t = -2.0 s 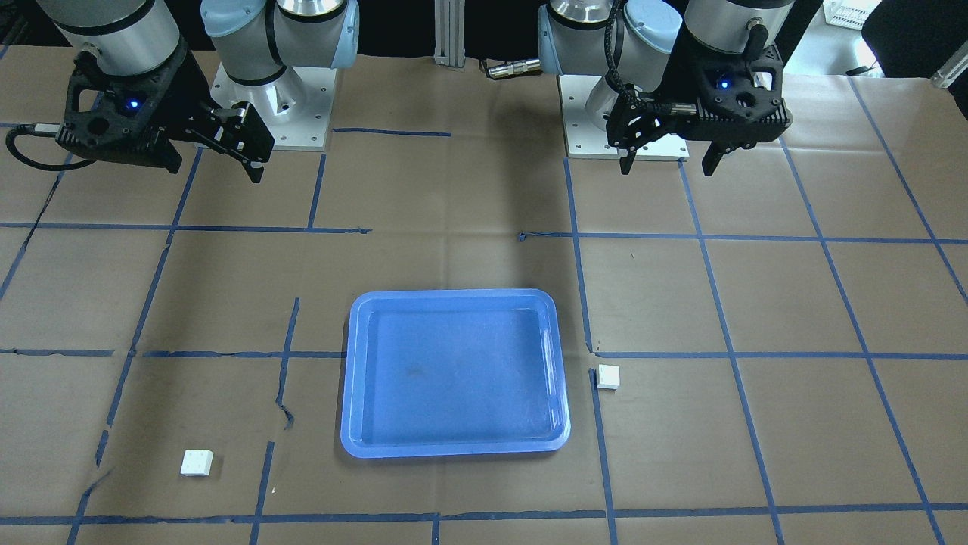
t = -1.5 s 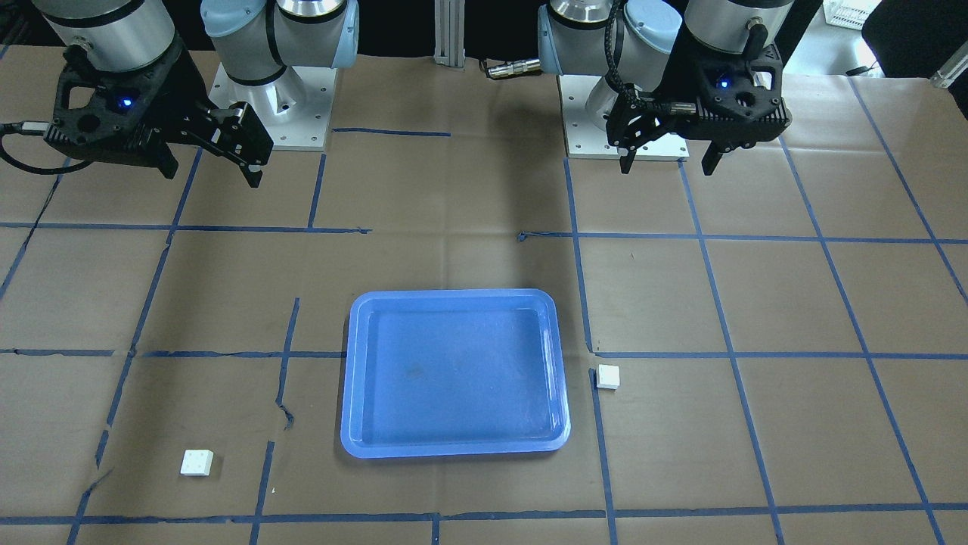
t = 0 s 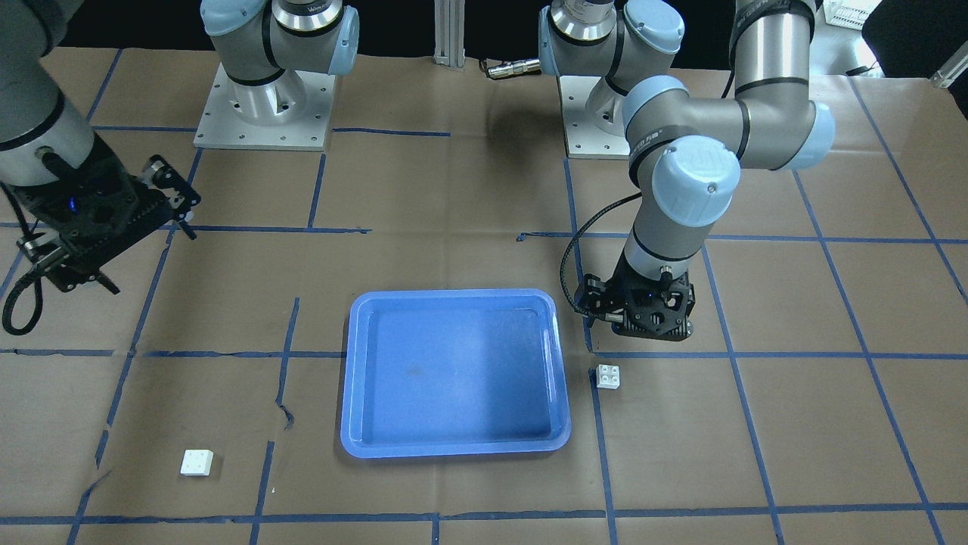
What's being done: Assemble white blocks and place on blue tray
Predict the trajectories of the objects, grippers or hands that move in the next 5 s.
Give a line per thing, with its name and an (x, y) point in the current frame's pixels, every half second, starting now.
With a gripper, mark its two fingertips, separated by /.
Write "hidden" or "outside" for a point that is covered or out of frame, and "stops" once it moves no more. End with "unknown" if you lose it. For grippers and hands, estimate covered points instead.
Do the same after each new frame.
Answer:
white block: (608, 377) (608, 377) (614, 379) (624, 382) (615, 381) (560, 368) (504, 363) (479, 363) (475, 363) stops
white block: (197, 462) (197, 462) (197, 462) (197, 462) (197, 462) (197, 462) (196, 463) (201, 445) (211, 414) (221, 383) (266, 369)
robot's left gripper: (643, 343)/(586, 337) (636, 368)/(582, 360) (628, 376)/(581, 368) (626, 380)/(605, 376) (631, 384)/(611, 372) (574, 382)/(566, 362) (506, 371)/(507, 351) (472, 378)/(473, 358) (470, 375)/(472, 354) (471, 385)/(474, 336) (516, 338)/(510, 281)
robot's right gripper: (148, 272)/(88, 335) (93, 380)/(53, 463) (128, 406)/(107, 482) (175, 415)/(167, 480) (188, 423)/(181, 486) (193, 430)/(184, 490) (197, 444)/(192, 478) (187, 456)/(182, 481) (163, 433)/(156, 460) (196, 368)/(190, 394) (281, 356)/(276, 380)

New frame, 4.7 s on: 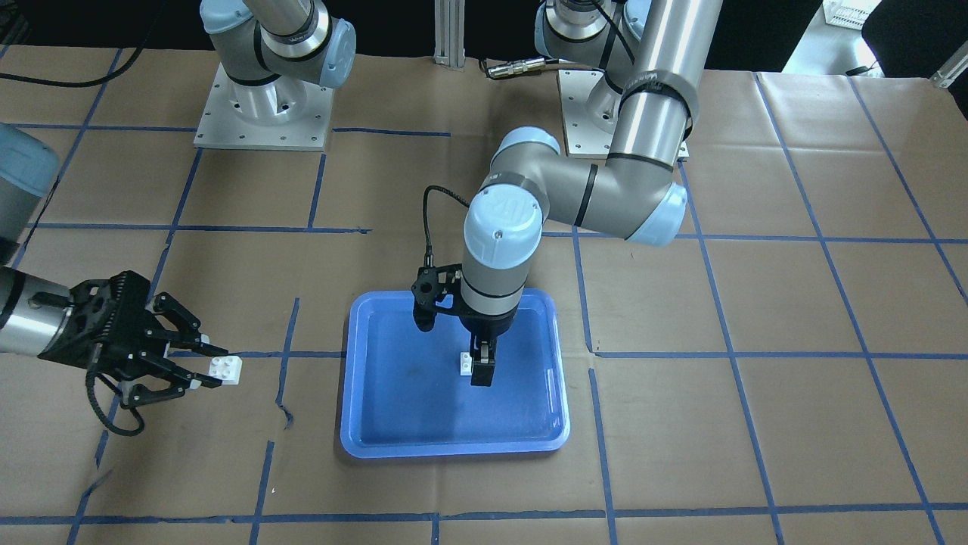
white block: (225, 369) (299, 368) (372, 367) (427, 367) (440, 368) (448, 364) stops
robot's left gripper: (480, 371)/(482, 318) (563, 309)/(542, 253) (679, 234)/(616, 195) (704, 201)/(627, 194) (703, 182)/(631, 188) (704, 169)/(633, 178) (711, 166)/(637, 172) stops
robot's right gripper: (232, 356)/(227, 381) (328, 357)/(323, 381) (415, 353)/(410, 374) (430, 364)/(426, 384) (443, 359)/(440, 378) (449, 352)/(447, 372) stops

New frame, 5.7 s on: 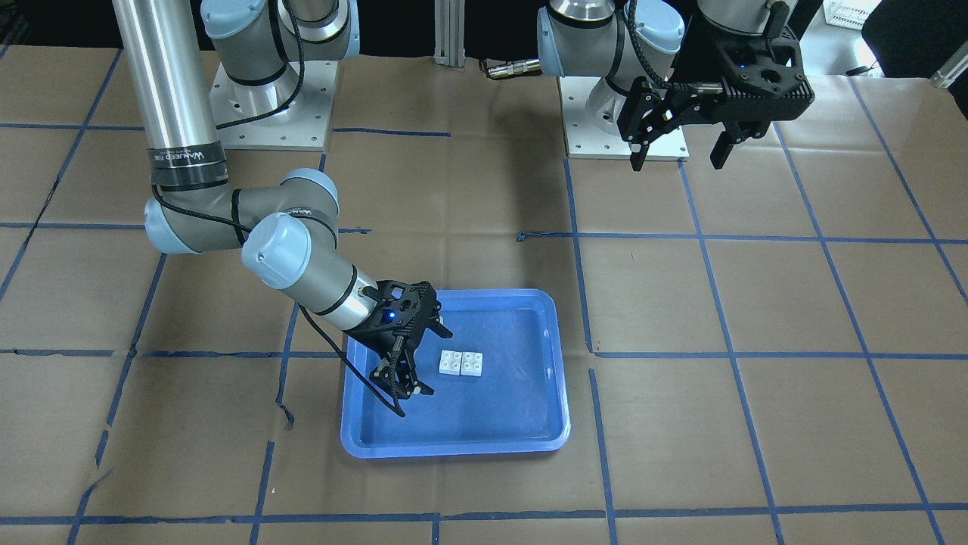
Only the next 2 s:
robot's right gripper: (448, 339)/(431, 388) (413, 335)/(375, 383) (345, 311)/(288, 353) (275, 251)/(201, 270) (248, 201)/(167, 200)

